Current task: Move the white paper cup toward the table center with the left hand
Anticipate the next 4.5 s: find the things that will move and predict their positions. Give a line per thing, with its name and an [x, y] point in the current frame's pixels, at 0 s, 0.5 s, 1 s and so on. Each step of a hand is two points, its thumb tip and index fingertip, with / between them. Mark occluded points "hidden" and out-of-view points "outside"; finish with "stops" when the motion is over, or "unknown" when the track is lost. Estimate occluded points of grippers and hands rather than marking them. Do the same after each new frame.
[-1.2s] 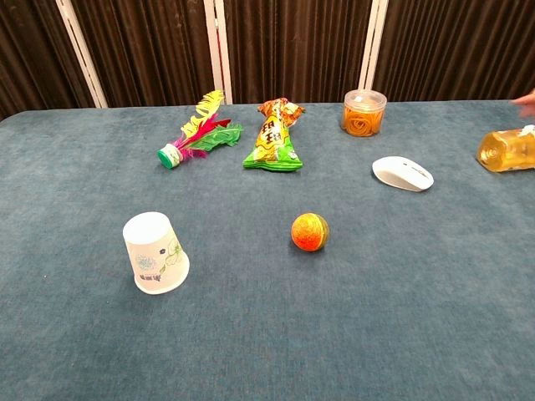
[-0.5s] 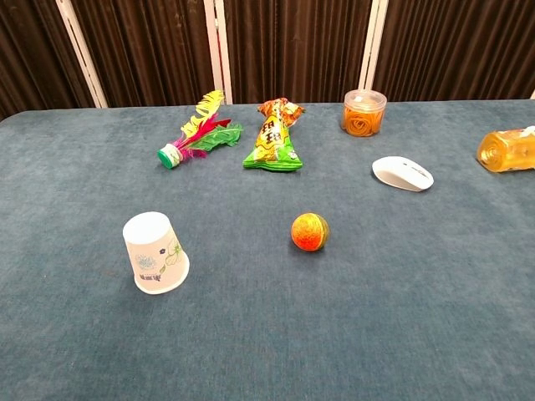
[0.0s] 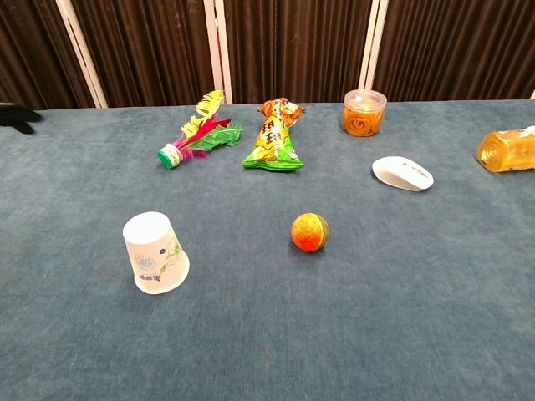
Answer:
white paper cup: [155, 253] [155, 253] [155, 253] [151, 258] [208, 221] [276, 188] [319, 216] [322, 230] stops
left robot hand: [0, 184]/[43, 118] [89, 236]/[135, 158] [137, 261]/[175, 195] [149, 261]/[165, 221] [211, 221]/[219, 185] [283, 188]/[288, 151] [329, 220]/[336, 177] [283, 218]/[308, 149] [112, 177]/[147, 84] outside

